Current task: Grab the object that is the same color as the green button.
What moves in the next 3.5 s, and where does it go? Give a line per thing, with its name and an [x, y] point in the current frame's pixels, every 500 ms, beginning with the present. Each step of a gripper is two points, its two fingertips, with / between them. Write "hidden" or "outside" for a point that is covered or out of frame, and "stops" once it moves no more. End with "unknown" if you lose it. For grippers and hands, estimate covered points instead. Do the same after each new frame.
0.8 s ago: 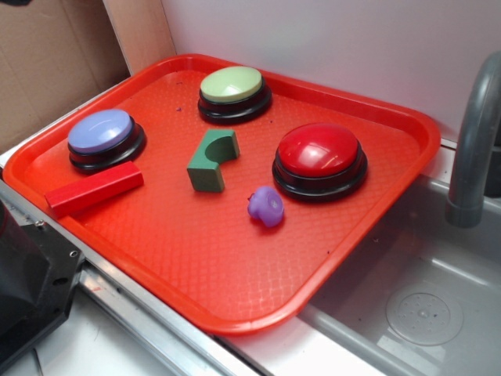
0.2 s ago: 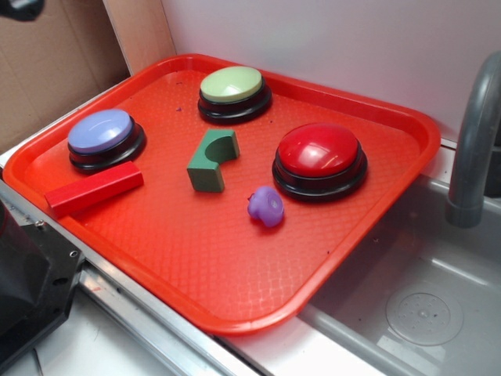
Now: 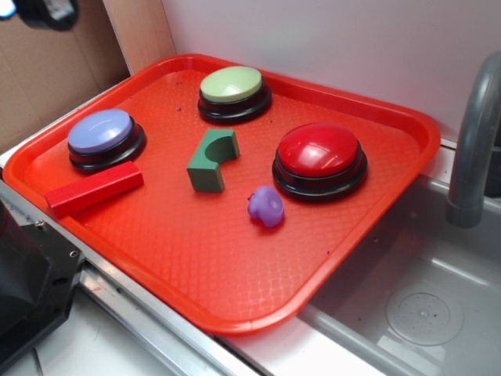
green arch block: [211, 160] [211, 160] [211, 160] [210, 160] [205, 161] [198, 161] [181, 138] [141, 91]
robot's right gripper: [13, 21]/[60, 29] [69, 57]/[126, 64] [129, 109]/[188, 111] [167, 151]/[224, 155] [176, 169]/[230, 172] [187, 174]/[218, 176] [175, 152]/[199, 156] [118, 91]/[141, 98]

